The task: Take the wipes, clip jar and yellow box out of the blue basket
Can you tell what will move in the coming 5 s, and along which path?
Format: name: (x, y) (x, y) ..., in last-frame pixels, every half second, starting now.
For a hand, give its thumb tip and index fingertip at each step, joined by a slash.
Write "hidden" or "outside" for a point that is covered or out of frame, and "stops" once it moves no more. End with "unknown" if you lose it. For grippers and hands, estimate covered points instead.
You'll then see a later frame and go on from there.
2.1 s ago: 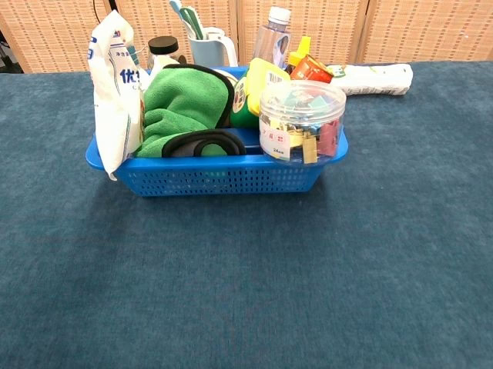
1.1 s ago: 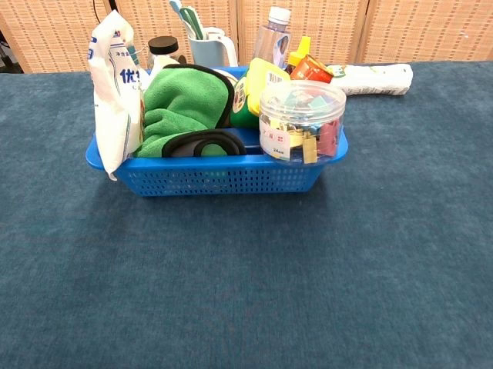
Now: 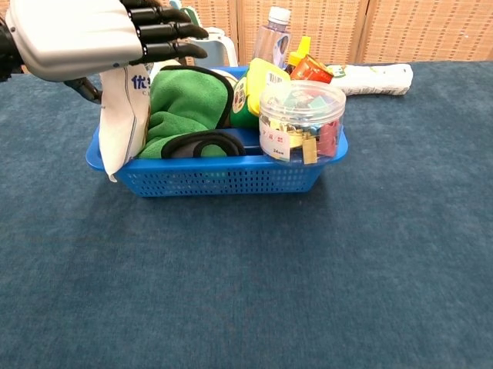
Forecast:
white wipes pack: (125, 98) (131, 94) (120, 6) hidden (9, 92) (83, 127) stops
clear jar of binder clips: (302, 123) (302, 123) (302, 123) (302, 123) (302, 123) (302, 123) (302, 123) (302, 123) (302, 123) (303, 124) (330, 95)
left robot hand: (106, 101)/(206, 55) (112, 91)/(153, 72) outside outside outside outside outside outside outside outside outside
right robot hand: outside outside outside outside outside outside outside (408, 144)/(351, 49) (324, 149)/(263, 62) (317, 153)/(270, 77) (338, 118)/(301, 55)

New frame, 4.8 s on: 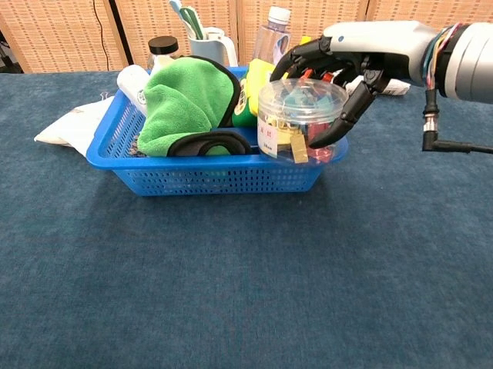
clear jar of binder clips: (301, 121) (373, 55) (450, 108) (454, 158) (451, 166) stops
green box with yellow lid: (263, 95) (263, 95) (263, 95) (263, 95) (263, 95) (263, 95) (263, 95) (264, 95) (265, 95) (267, 97) (273, 53)
right robot hand: (310, 145)/(271, 81) (379, 77)/(346, 15) (459, 130)/(424, 75) (477, 162)/(436, 91) (452, 115)/(432, 34) (374, 96)/(345, 5) (295, 116)/(261, 24) (259, 127)/(231, 38) (252, 138)/(223, 51) (260, 130)/(240, 78) (265, 83)/(253, 32)

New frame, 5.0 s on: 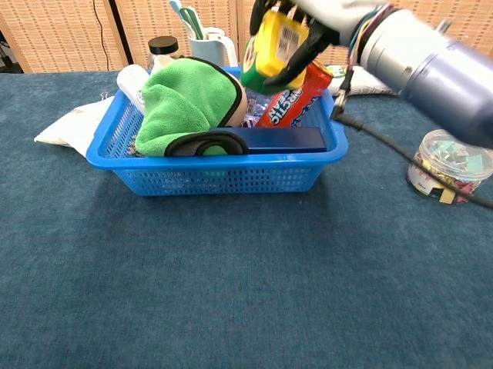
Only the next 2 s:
green box with yellow lid: (273, 53) (381, 34) (422, 69) (428, 114) (434, 131)
right robot hand: (265, 83)/(253, 32) (373, 56)/(359, 9) (416, 88)/(397, 41) (441, 90)/(436, 34) (467, 63)/(478, 0)

